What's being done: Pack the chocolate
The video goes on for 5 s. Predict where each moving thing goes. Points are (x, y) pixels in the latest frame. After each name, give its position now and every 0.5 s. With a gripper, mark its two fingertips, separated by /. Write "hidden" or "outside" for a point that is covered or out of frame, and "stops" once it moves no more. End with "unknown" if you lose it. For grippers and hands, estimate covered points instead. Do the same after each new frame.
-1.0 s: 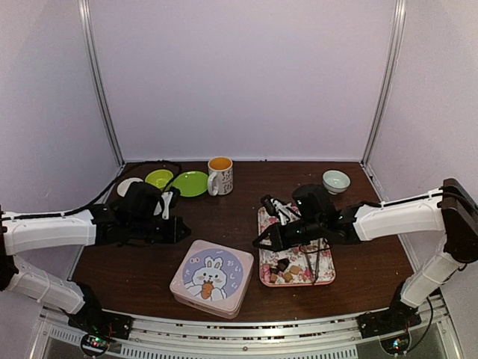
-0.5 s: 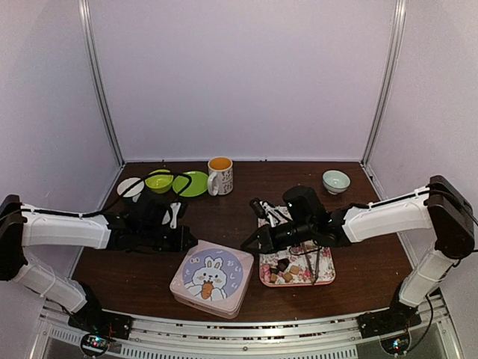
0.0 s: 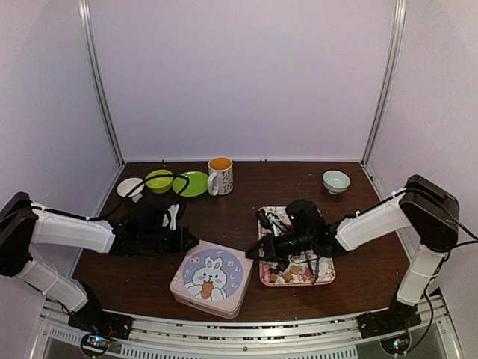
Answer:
robot's left gripper: (197, 242)/(198, 242) (197, 237)/(197, 237) (186, 252)/(186, 252) (183, 276)/(183, 276) (178, 282)/(178, 282) (171, 279)/(171, 279) (143, 237)/(168, 237) (121, 198)/(149, 199) (108, 185)/(136, 189) (98, 188)/(124, 190) (100, 192)/(125, 195)
robot's right gripper: (247, 255)/(247, 255) (244, 254)/(244, 254) (235, 276)/(235, 276) (230, 303)/(230, 303) (227, 304)/(227, 304) (237, 282)/(237, 282) (298, 221)/(300, 219) (334, 192)/(364, 191) (358, 189)/(385, 189) stops

